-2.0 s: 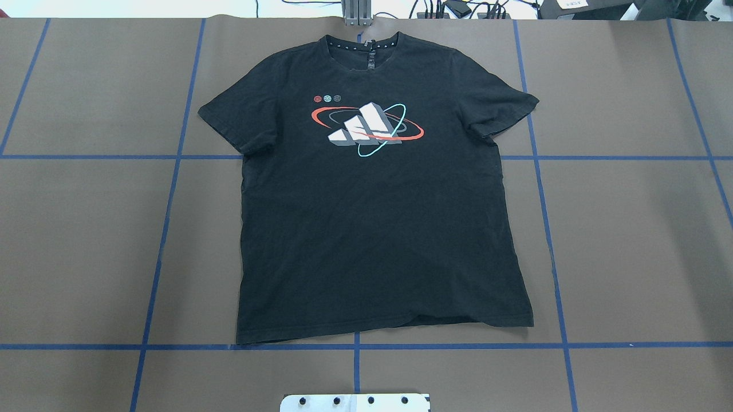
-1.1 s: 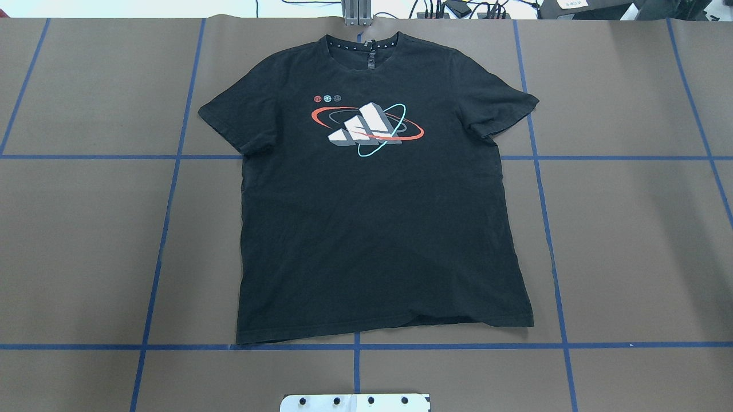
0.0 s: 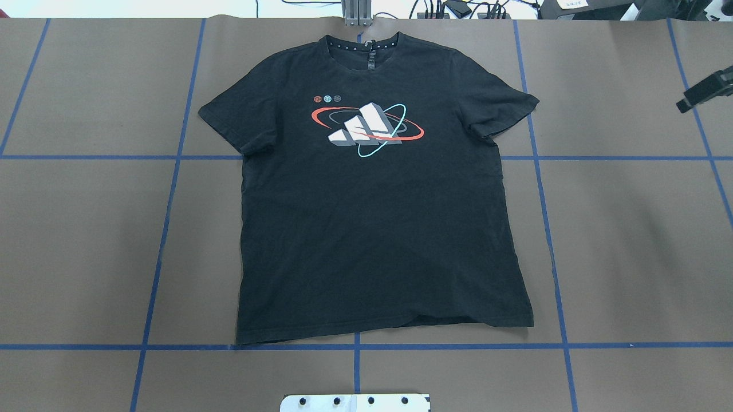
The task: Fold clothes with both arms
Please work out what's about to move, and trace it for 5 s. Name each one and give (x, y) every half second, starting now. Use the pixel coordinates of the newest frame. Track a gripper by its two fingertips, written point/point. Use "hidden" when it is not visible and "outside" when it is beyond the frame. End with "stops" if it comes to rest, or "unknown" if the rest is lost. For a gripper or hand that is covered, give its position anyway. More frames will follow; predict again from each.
robot's left gripper: outside outside outside/(9, 86) outside/(21, 87) stops
robot's right gripper: (698, 111)/outside (611, 90)/(649, 78) (540, 89)/(573, 81) (527, 94)/(559, 86) (522, 91)/(550, 84) (519, 98)/(538, 93) (522, 101)/(536, 97) (523, 102)/(534, 98) (528, 102)/(533, 100) (531, 93)/(531, 92) (499, 72)/(499, 72)

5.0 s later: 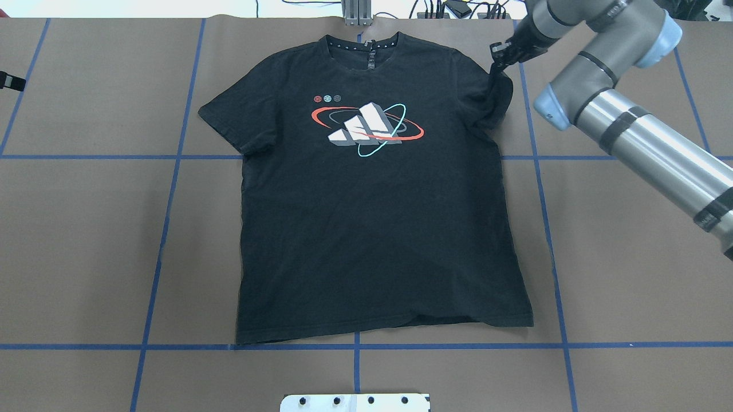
robot's left gripper: outside/(25, 86) outside/(25, 87) outside/(27, 87) outside/(28, 88) (1, 77)/(36, 91) (30, 68)/(64, 76) (103, 71)/(140, 72) (174, 89)/(210, 86) (186, 97)/(220, 95) (197, 107)/(225, 106) (198, 109)/(222, 108)
robot's right gripper: (494, 71)/(494, 71) (432, 69)/(432, 69) (407, 83)/(407, 83) (392, 84)/(392, 84) (388, 86)/(392, 86) (377, 81)/(409, 80) (407, 88)/(448, 83) (472, 101)/(512, 94) (488, 107)/(528, 98) stops

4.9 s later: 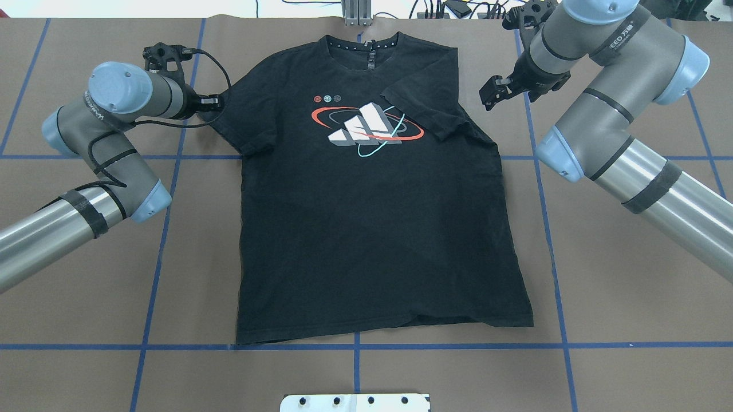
robot's left gripper: (198, 109)/(223, 108) (205, 108)/(215, 108) (204, 101)/(205, 101) (190, 86)/(190, 86) (215, 81)/(215, 81) (283, 93)/(283, 93) (307, 91)/(307, 90) (315, 85)/(316, 85) (311, 90)/(327, 81) (297, 107)/(334, 93) (261, 180)/(302, 171)
robot's right gripper: (488, 108)/(528, 100) (486, 109)/(526, 101) (485, 109)/(525, 101) (483, 109)/(523, 101) (482, 109)/(522, 101) (482, 110)/(522, 102) (482, 111)/(522, 103) (482, 111)/(522, 103) (481, 111)/(521, 103) (481, 111)/(521, 105) (503, 151)/(546, 149)

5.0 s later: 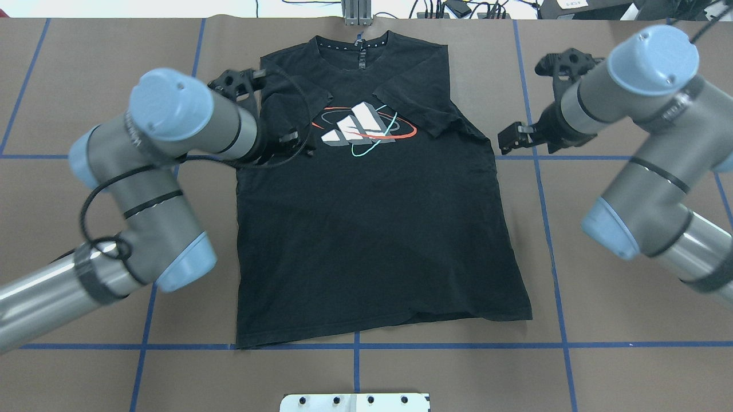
robot's left gripper: (257, 188)/(299, 179) (240, 254)/(282, 251) (227, 298)/(270, 297) (225, 329)/(268, 328) (229, 341)/(264, 340) (235, 345)/(259, 344) (244, 345)/(250, 345) stops
robot's right gripper: (505, 157)/(549, 155) (521, 224)/(567, 221) (529, 268)/(576, 265) (549, 288)/(594, 283) (549, 290)/(595, 285) (549, 291)/(594, 286) (547, 292)/(592, 287) (543, 297)/(588, 292) (534, 308)/(579, 306) (527, 312)/(568, 309) (512, 312)/(550, 309)

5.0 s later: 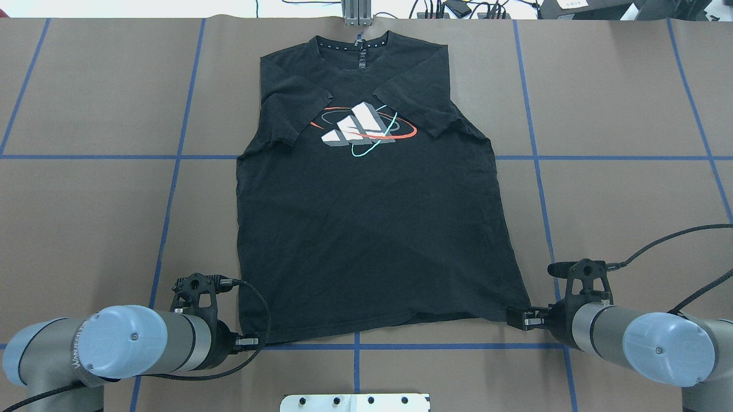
black printed t-shirt: (371, 198) (371, 198) (371, 198) (371, 204) (371, 238) (369, 281) (366, 265) (366, 234) (364, 214) (362, 202) (361, 195)
robot's left gripper: (248, 344)/(249, 344) (249, 344)/(250, 344) (249, 344)/(250, 344) (253, 351)/(254, 351) (229, 396)/(230, 396) outside (211, 373)/(212, 372) (227, 272)/(227, 272) (214, 198)/(215, 198) (223, 154)/(223, 153) (230, 122)/(231, 122)
robot's right gripper: (511, 312)/(550, 309) (519, 314)/(536, 313) (523, 317)/(529, 317) (524, 319)/(525, 319) (534, 355)/(536, 355) outside (547, 376)/(548, 376) (527, 276)/(528, 277) (521, 222)/(523, 223) (509, 175)/(510, 176) (490, 146)/(492, 147)

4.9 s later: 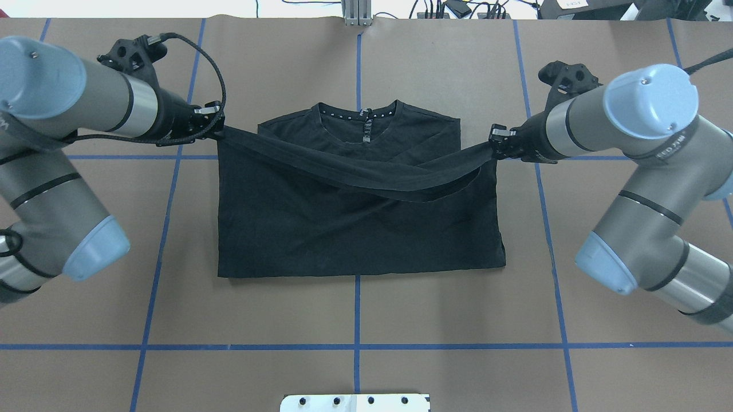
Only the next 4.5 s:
robot's left gripper: (227, 126)/(228, 125) (237, 110)/(238, 110) (234, 112)/(235, 112) (237, 114)/(238, 114) (237, 115)/(238, 115) (239, 113)/(241, 113) (225, 119)/(259, 111) (200, 161)/(237, 155) (220, 225)/(257, 222) (224, 244)/(258, 242)
robot's right gripper: (494, 151)/(495, 152) (486, 123)/(487, 123) (479, 112)/(481, 113) (483, 113)/(484, 113) (486, 113)/(488, 113) (487, 114)/(489, 115) (466, 101)/(495, 108) (480, 105)/(520, 110) (492, 118)/(532, 121) (493, 119)/(533, 121)

